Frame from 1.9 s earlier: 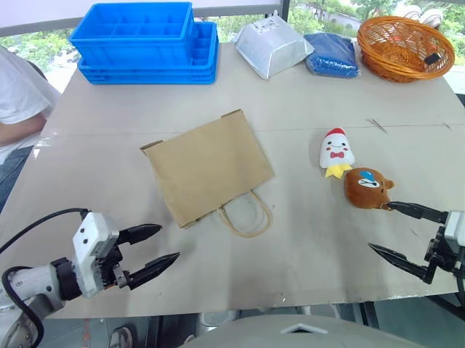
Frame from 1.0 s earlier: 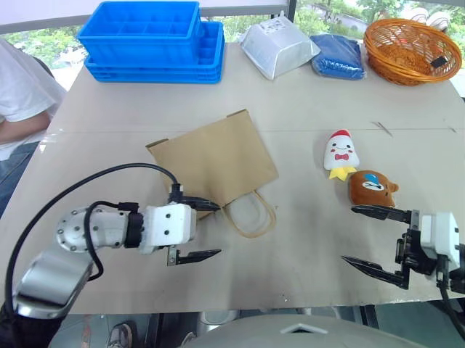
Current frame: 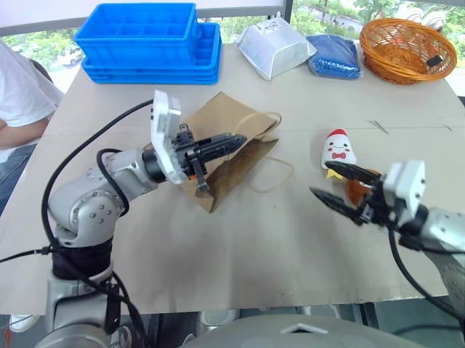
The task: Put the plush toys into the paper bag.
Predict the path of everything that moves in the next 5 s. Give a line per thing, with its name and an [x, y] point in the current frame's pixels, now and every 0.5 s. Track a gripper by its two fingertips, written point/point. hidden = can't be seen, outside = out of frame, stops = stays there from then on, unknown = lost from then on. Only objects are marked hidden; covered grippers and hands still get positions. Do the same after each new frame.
brown paper bag: [214, 150] [216, 149] [218, 149] [217, 146] [208, 149] [212, 144] [198, 162] [217, 165] [208, 161] [205, 156] [204, 153]
brown bear plush toy: [371, 189] [371, 189] [371, 189] [371, 189] [371, 189] [371, 189] [371, 189] [371, 189] [371, 189] [366, 189] [313, 171]
left gripper: [245, 136]/[247, 139] [251, 134]/[253, 137] [258, 132]/[259, 135] [261, 126]/[262, 129] [254, 124]/[256, 127] [226, 93]/[227, 96] [243, 92]/[244, 96] [259, 106]/[260, 109] [251, 113]/[251, 118] [256, 124]/[256, 128] [250, 114]/[251, 117]
right gripper: [325, 164]/[309, 188] [306, 174]/[298, 189] [288, 185]/[286, 191] [247, 157]/[246, 162] [217, 165]/[217, 172] [217, 178]/[217, 184] [259, 146]/[256, 153] [355, 119]/[321, 149] [387, 173]/[363, 204] [361, 179]/[352, 197] [309, 166]/[304, 178]

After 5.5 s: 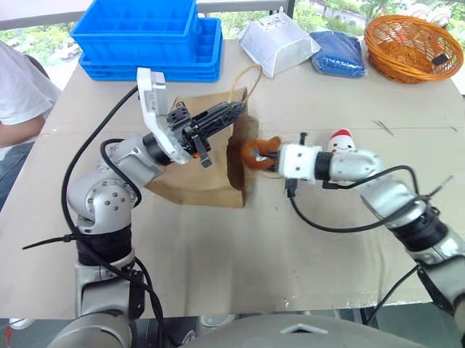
brown paper bag: [203, 151] [210, 150] [214, 149] [215, 148] [216, 147] [216, 146] [207, 138] [212, 136] [215, 137] stops
brown bear plush toy: [260, 154] [238, 160] [225, 160] [223, 158] [224, 156] [223, 155] [215, 152] stops
white rocket plush toy with red tip: [339, 154] [339, 154] [339, 154] [322, 150] [294, 145] [263, 147] hidden [243, 135] [245, 137] stops
left gripper: [243, 104]/[245, 107] [247, 110]/[248, 113] [249, 119]/[250, 122] [250, 115]/[251, 118] [249, 108]/[251, 111] [248, 101]/[250, 104] [251, 106]/[252, 109] [246, 111]/[247, 114] [248, 112]/[250, 115] [249, 113]/[251, 116] [251, 114]/[252, 117]
right gripper: [257, 154]/[257, 159] [255, 148]/[252, 166] [270, 130]/[262, 165] [297, 125]/[284, 158] [288, 133]/[283, 155] [272, 145]/[274, 158] [227, 146]/[226, 171] [266, 139]/[258, 172] [287, 163]/[273, 174] [290, 165]/[285, 168] [285, 171]/[282, 173]

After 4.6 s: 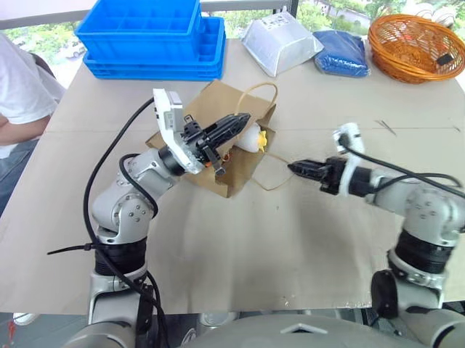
brown paper bag: [215, 137] [216, 137] [223, 140] [262, 151] [278, 153] [283, 153] [282, 150] [291, 142] [305, 135] [306, 135] [309, 137]
brown bear plush toy: [214, 150] [215, 150] [215, 150] hidden [271, 161] [272, 163] [270, 161] hidden hidden hidden hidden
white rocket plush toy with red tip: [246, 137] [246, 137] [254, 139] [289, 145] [300, 143] [303, 142] [302, 138] [309, 130] [322, 125] stops
left gripper: [249, 114]/[251, 117] [251, 114]/[253, 117] [248, 105]/[250, 108] [227, 62]/[230, 66] [255, 82]/[259, 88] [216, 109]/[224, 126] [224, 152]/[229, 175] [234, 155]/[239, 182] [238, 139]/[254, 162] [248, 133]/[261, 159] [267, 139]/[275, 151]
right gripper: [291, 164]/[287, 166] [283, 173]/[280, 175] [279, 163]/[276, 166] [280, 92]/[276, 96] [285, 117]/[280, 128] [310, 158]/[299, 189] [270, 188]/[269, 195] [246, 165]/[245, 170] [251, 170]/[251, 175] [254, 172]/[254, 177] [261, 171]/[259, 176]

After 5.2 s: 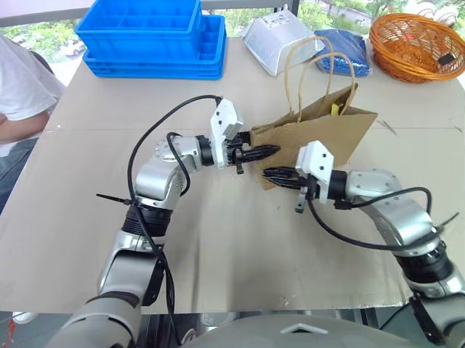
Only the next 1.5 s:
brown paper bag: [311, 138] [283, 150] [261, 159] [258, 158]
white rocket plush toy with red tip: [325, 128] hidden [286, 150] [283, 149]
left gripper: [275, 141]/[280, 148] [246, 146]/[250, 148] [219, 153]/[226, 164] [204, 151]/[217, 175]
right gripper: [263, 171]/[262, 176] [318, 179]/[307, 197] [359, 180]/[334, 215] [365, 175]/[339, 208]

